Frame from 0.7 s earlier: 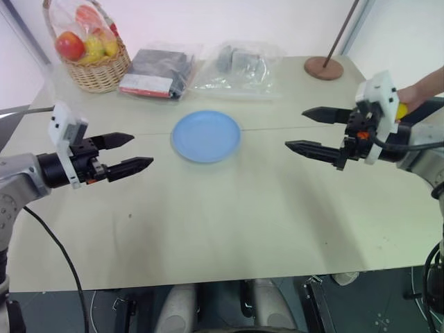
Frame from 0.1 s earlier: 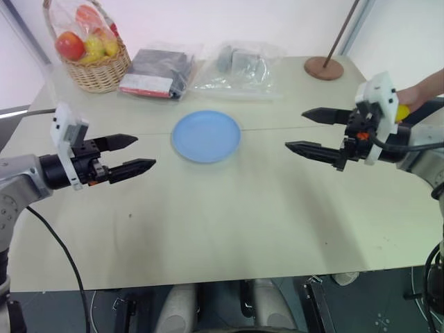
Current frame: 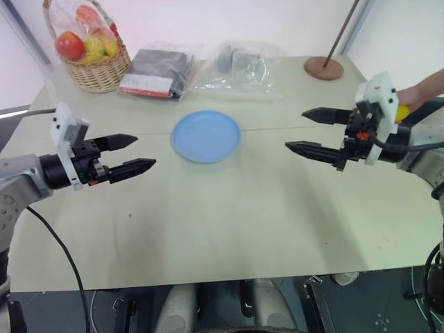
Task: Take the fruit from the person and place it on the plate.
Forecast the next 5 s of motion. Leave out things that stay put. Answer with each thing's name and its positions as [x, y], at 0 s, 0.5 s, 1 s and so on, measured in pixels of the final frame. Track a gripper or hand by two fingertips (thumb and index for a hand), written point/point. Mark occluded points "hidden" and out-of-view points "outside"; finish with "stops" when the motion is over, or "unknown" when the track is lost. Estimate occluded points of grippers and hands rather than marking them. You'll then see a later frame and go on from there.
yellow-green mango: [398, 110] [396, 108] [324, 78] [213, 59] [179, 70] [172, 74] [171, 75] [172, 76] [175, 97] [187, 131] [202, 136]
left gripper: [156, 161]/[138, 139] [156, 161]/[138, 138] [155, 157]/[136, 135] [155, 132]/[134, 118] [163, 94]/[142, 91] [173, 79]/[153, 81] [179, 81]/[159, 82] [181, 84]/[162, 85] [184, 106]/[168, 102] [193, 142]/[181, 129] [206, 147]/[194, 132]
right gripper: [285, 144]/[301, 114] [285, 144]/[302, 114] [285, 143]/[302, 114] [285, 142]/[302, 113] [283, 141]/[301, 111] [282, 141]/[300, 111] [281, 142]/[299, 112] [281, 143]/[300, 113] [272, 145]/[290, 115] [255, 147]/[273, 117] [252, 146]/[271, 116]
person's hand: [393, 108]/[384, 104] [391, 105]/[383, 101] [322, 66]/[318, 65] [214, 42]/[210, 35] [181, 55]/[173, 43] [175, 59]/[167, 47] [177, 57]/[166, 47] [180, 52]/[166, 45] [268, 75]/[257, 70] [398, 114]/[393, 108] outside

